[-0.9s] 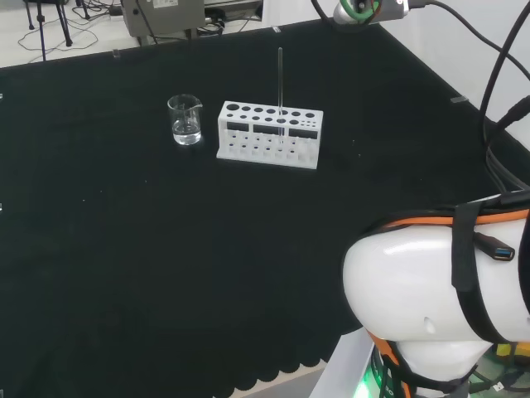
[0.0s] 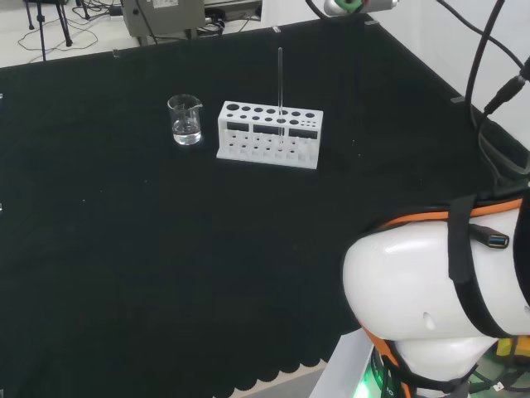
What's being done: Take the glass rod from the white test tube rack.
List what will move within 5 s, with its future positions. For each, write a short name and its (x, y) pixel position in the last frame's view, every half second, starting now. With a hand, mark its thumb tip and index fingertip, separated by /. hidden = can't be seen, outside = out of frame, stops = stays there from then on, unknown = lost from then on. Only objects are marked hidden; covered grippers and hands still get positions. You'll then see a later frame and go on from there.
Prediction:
white robot hand: outside outside outside outside outside outside (265, 15)/(266, 2) (265, 32)/(263, 20) (267, 44)/(272, 31) (268, 55)/(276, 41) (269, 65)/(277, 52)

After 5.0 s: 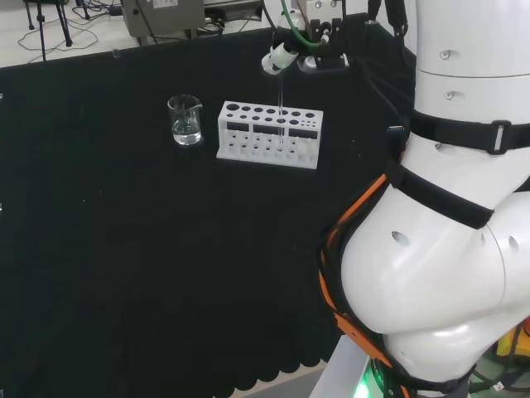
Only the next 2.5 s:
glass rod: (281, 99) (281, 99) (282, 94) (280, 74) (278, 54) (277, 34)
white robot hand: (269, 65)/(277, 52) (277, 69)/(279, 60) (277, 62)/(279, 55) (276, 45)/(278, 38) (275, 27)/(277, 20) (274, 10)/(276, 3)

